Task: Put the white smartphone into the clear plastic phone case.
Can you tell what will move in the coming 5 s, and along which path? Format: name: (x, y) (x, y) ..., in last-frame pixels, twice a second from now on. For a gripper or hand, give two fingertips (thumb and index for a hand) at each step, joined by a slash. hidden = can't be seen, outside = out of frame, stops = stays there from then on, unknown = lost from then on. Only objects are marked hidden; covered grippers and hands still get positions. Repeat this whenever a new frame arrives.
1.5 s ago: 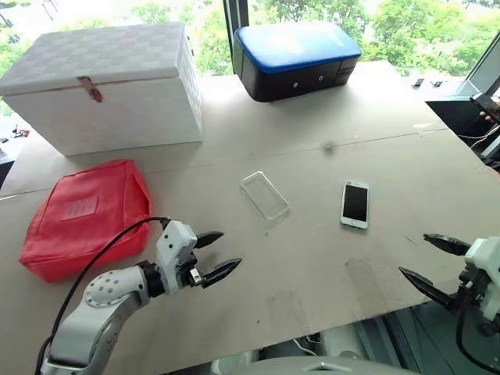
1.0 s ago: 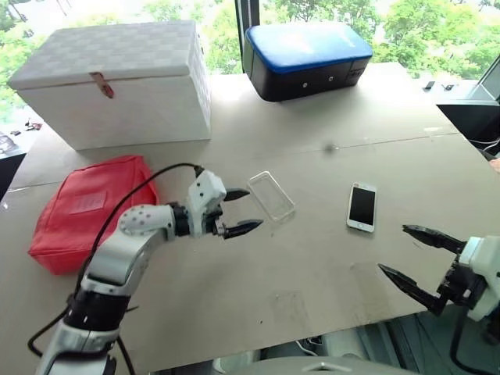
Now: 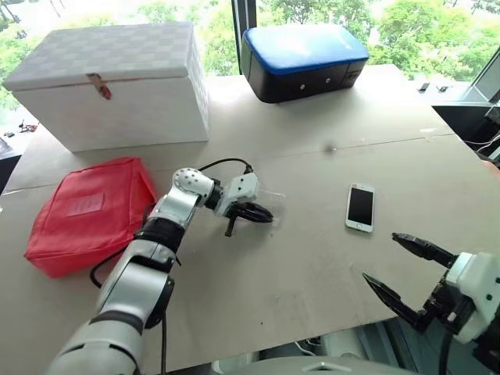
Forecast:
white smartphone: (360, 208) (358, 207) (356, 205) (351, 205) (344, 205) (298, 200) (284, 221) (280, 229) stops
clear plastic phone case: (263, 205) (266, 215) (269, 225) (266, 225) (262, 227) (259, 229) (265, 236) (264, 237) stops
left gripper: (273, 216)/(272, 220) (268, 213)/(275, 232) (263, 210)/(278, 243) (249, 198)/(265, 237) (248, 205)/(260, 245) (222, 220)/(242, 249) (209, 233)/(231, 263) (202, 234)/(226, 263) (208, 230)/(230, 260) (209, 225)/(233, 255) (211, 223)/(234, 252)
right gripper: (392, 234)/(362, 273) (380, 218)/(354, 238) (369, 202)/(345, 202) (364, 205)/(338, 205) (355, 203)/(331, 203) (305, 194)/(295, 215) (283, 205)/(288, 233) (280, 209)/(290, 240) (281, 211)/(294, 241) (279, 205)/(295, 241) (277, 215)/(278, 218)
human hand: outside outside outside (495, 108)/(485, 126) (484, 108)/(476, 120) (491, 96)/(483, 109) (497, 100)/(491, 112) outside outside outside outside

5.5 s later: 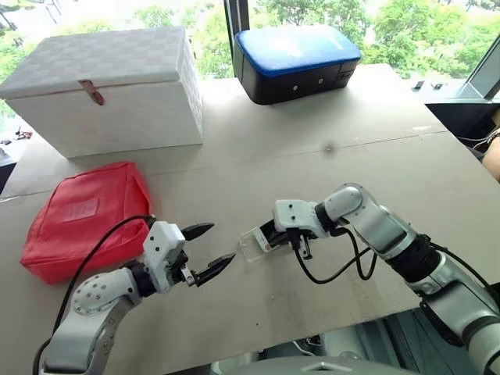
white smartphone: (282, 230) (281, 229) (281, 234) (281, 236) (280, 237) (279, 237) (280, 238) (281, 243) (281, 242) (278, 239) (277, 237)
left gripper: (214, 224)/(236, 254) (222, 227)/(242, 258) (219, 235)/(240, 266) (217, 237)/(238, 267) (217, 234)/(238, 265) (217, 234)/(238, 264) (216, 234)/(238, 264) (215, 236)/(237, 266) (215, 235)/(236, 266) (209, 244)/(228, 277) (205, 243)/(224, 277)
right gripper: (265, 233)/(267, 237) (282, 193)/(283, 196) (286, 208)/(287, 211) (276, 225)/(278, 228) (259, 243)/(261, 247) (255, 232)/(256, 236) (259, 220)/(260, 223) (257, 224)/(259, 227) (279, 257)/(281, 261) (284, 259)/(287, 262) (280, 255)/(282, 259)
human hand: outside (498, 108)/(498, 104) (495, 107)/(498, 103) (487, 105)/(494, 103) (476, 102)/(486, 103) (487, 101)/(479, 113) (490, 102)/(487, 116) (492, 102)/(491, 117) outside outside outside

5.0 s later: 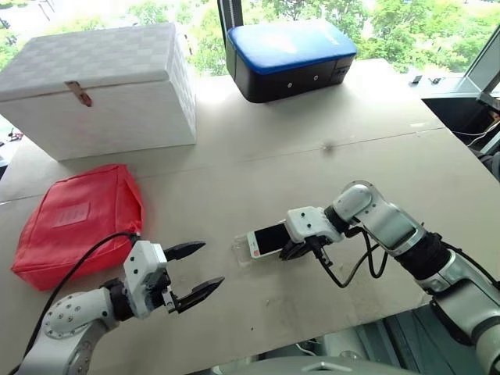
left gripper: (205, 243)/(224, 277) (204, 244)/(223, 277) (209, 244)/(229, 277) (214, 241)/(233, 274) (214, 241)/(233, 276) (214, 243)/(233, 277) (213, 243)/(233, 276) (218, 238)/(237, 273) (217, 237)/(235, 270) (228, 245)/(231, 252) (234, 241)/(234, 245)
right gripper: (280, 255)/(282, 259) (259, 237)/(260, 241) (257, 234)/(259, 238) (262, 240)/(264, 244) (268, 247)/(270, 251) (260, 245)/(261, 248) (253, 243)/(255, 246) (252, 240)/(253, 244) (259, 237)/(260, 241) (301, 222)/(302, 225) (308, 227)/(309, 230)

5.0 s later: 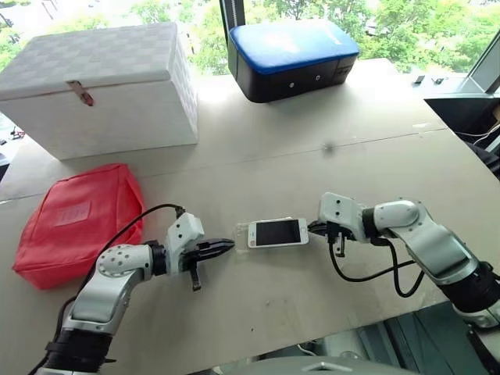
white smartphone: (278, 233) (273, 232) (264, 228) (264, 228) (262, 229) (266, 229) (268, 226) (264, 227) stops
left gripper: (234, 241)/(234, 245) (234, 241)/(234, 245) (234, 241)/(234, 244) (230, 245)/(230, 248) (233, 246)/(233, 249) (235, 245)/(235, 248) (237, 241)/(237, 245) (235, 238)/(235, 241) (234, 238)/(234, 241) (239, 221)/(239, 224) (258, 227)/(257, 230)
right gripper: (308, 227)/(309, 230) (302, 223)/(302, 227) (292, 218)/(293, 221) (281, 212)/(281, 216) (234, 246)/(236, 249) (270, 219)/(270, 223) (305, 215)/(306, 218) (291, 216)/(292, 219) (289, 215)/(290, 218) (302, 206)/(303, 209) (280, 211)/(281, 214)

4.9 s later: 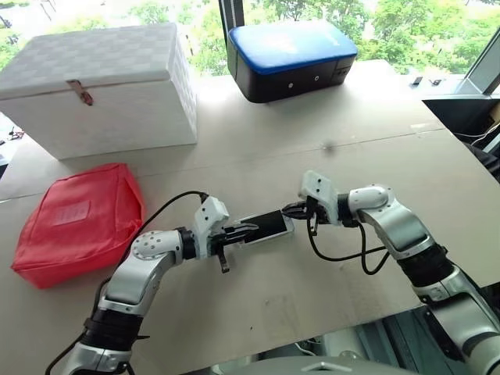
white smartphone: (263, 227) (262, 229) (262, 230) (264, 230) (269, 231) (270, 231) (270, 231) (270, 234) (268, 240) (266, 246) (255, 252)
clear plastic phone case: (263, 228) (262, 230) (262, 231) (264, 231) (269, 232) (270, 232) (270, 232) (270, 234) (268, 241) (266, 247) (255, 253)
left gripper: (259, 226)/(257, 229) (256, 233)/(255, 236) (255, 238)/(255, 241) (257, 239)/(257, 242) (262, 239)/(261, 242) (262, 238)/(262, 241) (264, 237)/(263, 240) (264, 238)/(263, 241) (263, 245)/(262, 248) (262, 252)/(261, 255) (261, 248)/(259, 252)
right gripper: (281, 209)/(282, 213) (277, 217)/(278, 221) (274, 224)/(275, 227) (278, 225)/(279, 228) (286, 227)/(287, 230) (287, 226)/(288, 229) (291, 224)/(291, 227) (291, 225)/(291, 228) (289, 230)/(289, 234) (287, 236)/(287, 239) (275, 241)/(276, 244)

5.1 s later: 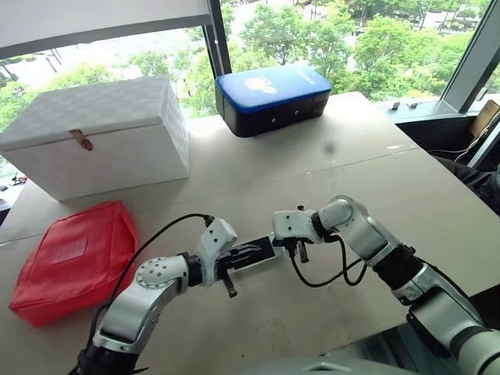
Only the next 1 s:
white smartphone: (253, 252) (257, 248) (259, 244)
clear plastic phone case: (253, 253) (257, 249) (259, 245)
left gripper: (261, 247)/(259, 252) (259, 227)/(259, 231) (241, 201)/(251, 209)
right gripper: (273, 241)/(273, 245) (280, 223)/(280, 227) (299, 192)/(291, 212)

